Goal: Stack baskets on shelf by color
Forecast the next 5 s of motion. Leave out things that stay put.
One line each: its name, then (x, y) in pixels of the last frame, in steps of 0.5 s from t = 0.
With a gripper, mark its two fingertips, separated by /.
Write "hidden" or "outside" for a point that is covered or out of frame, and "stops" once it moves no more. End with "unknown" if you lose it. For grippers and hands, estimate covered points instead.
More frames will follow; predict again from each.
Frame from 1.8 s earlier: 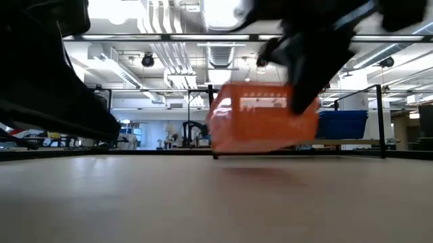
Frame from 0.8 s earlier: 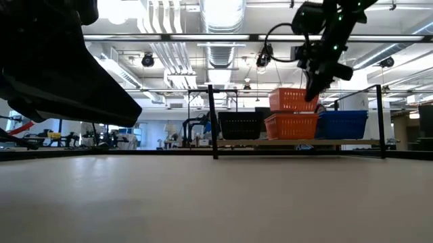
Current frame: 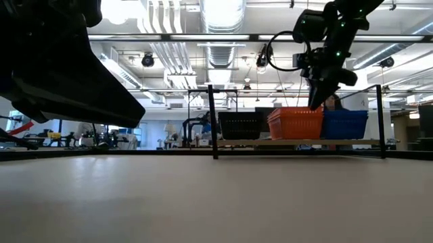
robot's right gripper: (310, 115)/(309, 114) (306, 114)/(302, 113) (297, 125)/(297, 125) (296, 124)/(295, 124) (282, 99)/(280, 98) (239, 108)/(238, 106) (230, 112)/(230, 110) (235, 122)/(235, 120) (245, 125)/(245, 125) (245, 121)/(245, 120) (248, 86)/(246, 87)

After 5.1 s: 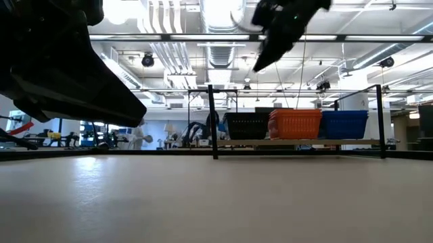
robot's left gripper: (138, 121)/(142, 113) (156, 79)/(160, 69) (163, 37)/(163, 36) (120, 55)/(120, 55) (110, 47)/(110, 47) (109, 57)/(109, 57) (106, 64)/(106, 64) (106, 71)/(106, 71) (110, 61)/(110, 61) (111, 61)/(111, 61) (114, 73)/(114, 73)
robot's right gripper: (255, 73)/(254, 75) (337, 34)/(333, 38) (361, 35)/(361, 35) (360, 42)/(360, 42) (367, 45)/(367, 45) (354, 60)/(354, 60) (339, 78)/(339, 79) (337, 83)/(337, 83) (341, 90)/(341, 90) (341, 90)/(341, 90) (338, 82)/(338, 82)

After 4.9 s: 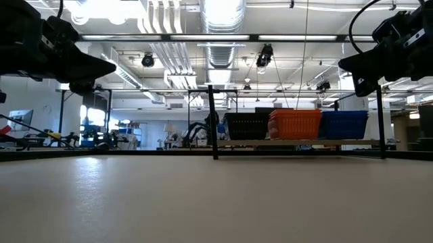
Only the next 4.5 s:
robot's left gripper: (113, 70)/(113, 70) (115, 81)/(115, 81) (115, 87)/(115, 87) (114, 83)/(114, 83) (109, 47)/(109, 47) (110, 48)/(110, 48) stops
robot's right gripper: (340, 88)/(339, 88) (335, 81)/(335, 82) (333, 97)/(333, 98) (333, 96)/(333, 96) (335, 82)/(335, 82) stops

